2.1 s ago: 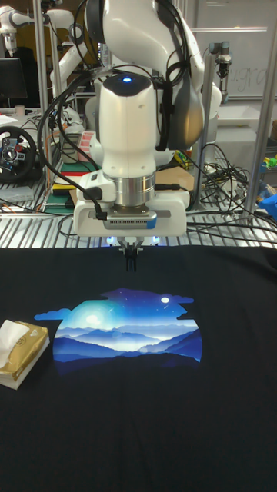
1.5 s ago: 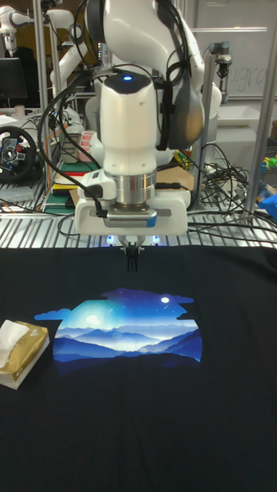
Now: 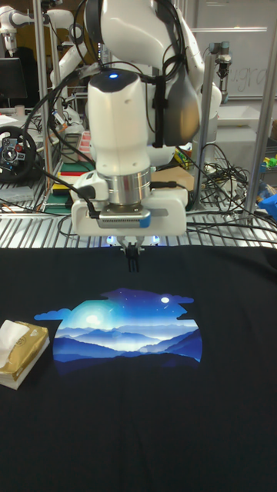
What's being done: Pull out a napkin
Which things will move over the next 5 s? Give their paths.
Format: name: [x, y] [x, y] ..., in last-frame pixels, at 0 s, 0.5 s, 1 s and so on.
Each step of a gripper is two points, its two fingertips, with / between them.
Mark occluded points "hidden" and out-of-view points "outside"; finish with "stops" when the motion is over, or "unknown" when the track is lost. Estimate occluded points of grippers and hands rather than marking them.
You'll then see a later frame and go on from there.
robot gripper: [130, 272]/[138, 271] [125, 276]/[133, 276] [119, 280]/[126, 281] [105, 284]/[113, 285] [87, 288]/[95, 289] [62, 294]/[70, 295] [36, 300]/[44, 300] [32, 301]/[40, 302] [33, 301]/[41, 302] stops

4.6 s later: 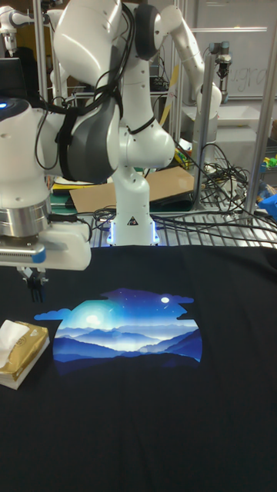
robot gripper: [34, 302]/[42, 302] [34, 302]/[42, 303] [35, 303]/[43, 303] [36, 302]/[44, 303] [38, 302]/[46, 303] [39, 301]/[47, 303] [28, 309]/[36, 311] [19, 314]/[26, 316] outside outside outside

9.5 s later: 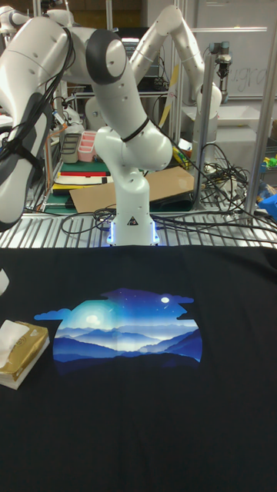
robot gripper: outside outside outside outside outside outside outside [0, 333]/[5, 338] [0, 335]/[6, 340] [0, 337]/[8, 341] [0, 339]/[11, 343]

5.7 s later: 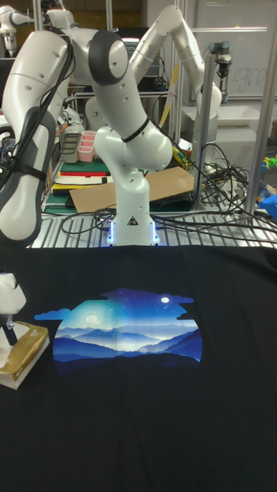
robot gripper: [0, 341]/[14, 344] [0, 343]/[15, 346] [0, 346]/[17, 349] [0, 348]/[18, 351] [0, 350]/[18, 352] [0, 351]/[17, 353] [0, 352]/[16, 354] [0, 353]/[16, 355] [0, 354]/[7, 355] outside outside

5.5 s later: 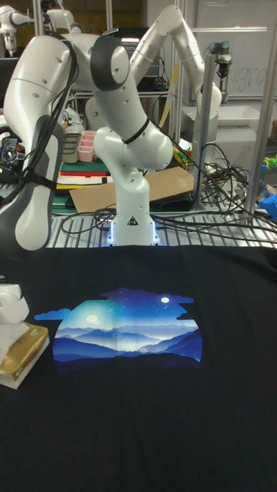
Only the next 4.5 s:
white napkin: [6, 339] [6, 336] [6, 333] [5, 330] [4, 326] [4, 324] [2, 320] [1, 316] [1, 311] [1, 305]
gold tissue pack: [14, 353] [13, 353] [12, 353] [10, 352] [8, 351] [6, 351] [3, 349] [2, 346] [2, 342] [2, 338]

